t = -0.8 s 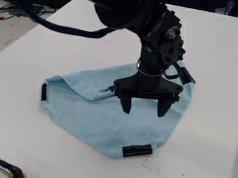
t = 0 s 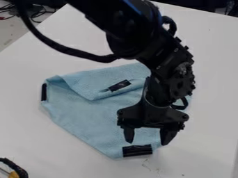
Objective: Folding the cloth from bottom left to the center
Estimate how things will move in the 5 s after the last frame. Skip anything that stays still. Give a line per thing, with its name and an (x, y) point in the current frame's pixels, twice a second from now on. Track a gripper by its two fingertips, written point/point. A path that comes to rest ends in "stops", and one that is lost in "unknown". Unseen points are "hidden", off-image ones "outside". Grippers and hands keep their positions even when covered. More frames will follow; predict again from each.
light blue cloth with black tape: (120, 106) (120, 106) (120, 106) (120, 106) (120, 106) (118, 107) (115, 98) (116, 93) (116, 92) (114, 87) (114, 86)
black robot gripper: (130, 143)/(164, 145) (137, 148)/(171, 150) (144, 154)/(177, 155) (147, 152)/(169, 153) (150, 151)/(160, 152) (142, 156)/(148, 156) (141, 118)/(146, 119) (135, 90)/(140, 91) (132, 98)/(137, 99) (128, 93)/(136, 93) (117, 71)/(142, 76)

